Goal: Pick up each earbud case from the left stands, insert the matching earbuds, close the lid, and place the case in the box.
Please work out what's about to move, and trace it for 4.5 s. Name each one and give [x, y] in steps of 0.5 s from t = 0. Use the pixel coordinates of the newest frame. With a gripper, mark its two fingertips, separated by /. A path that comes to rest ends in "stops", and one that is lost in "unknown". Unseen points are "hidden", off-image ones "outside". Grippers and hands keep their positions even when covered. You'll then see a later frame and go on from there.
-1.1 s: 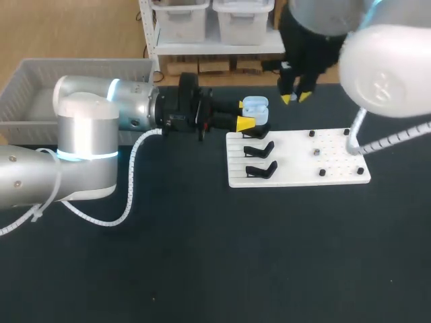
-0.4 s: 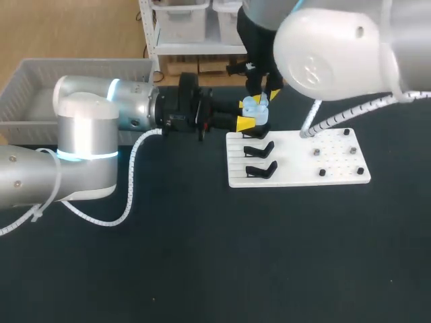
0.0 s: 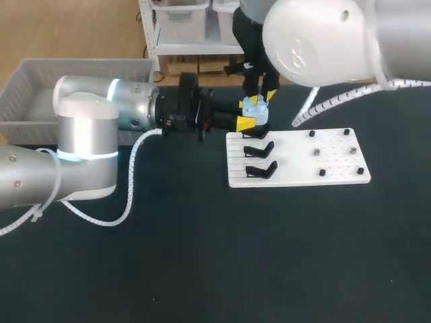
light blue earbud case: [255, 111] [255, 111] [255, 111] [255, 111] [255, 111] [255, 111] [255, 111] [255, 111] [255, 114] [224, 82]
light blue earbud: [261, 101] [255, 103] [254, 106] [252, 107] [251, 109] [251, 110] [251, 110] [251, 110] hidden hidden
robot's left gripper: [256, 113]/[255, 121] [256, 113]/[255, 121] [256, 113]/[255, 121] [256, 113]/[255, 121] [256, 113]/[255, 121] [256, 113]/[255, 121] [256, 113]/[255, 121] [256, 113]/[255, 121] [256, 113]/[255, 121] [225, 81]/[225, 89]
robot's right gripper: [256, 102]/[264, 99] [251, 104]/[258, 102] [250, 107]/[258, 105] [249, 107]/[257, 105] [245, 105]/[257, 101] [246, 74]/[288, 74] [259, 92]/[300, 95] [261, 102]/[304, 102] [260, 85]/[303, 88] [281, 65]/[327, 74]

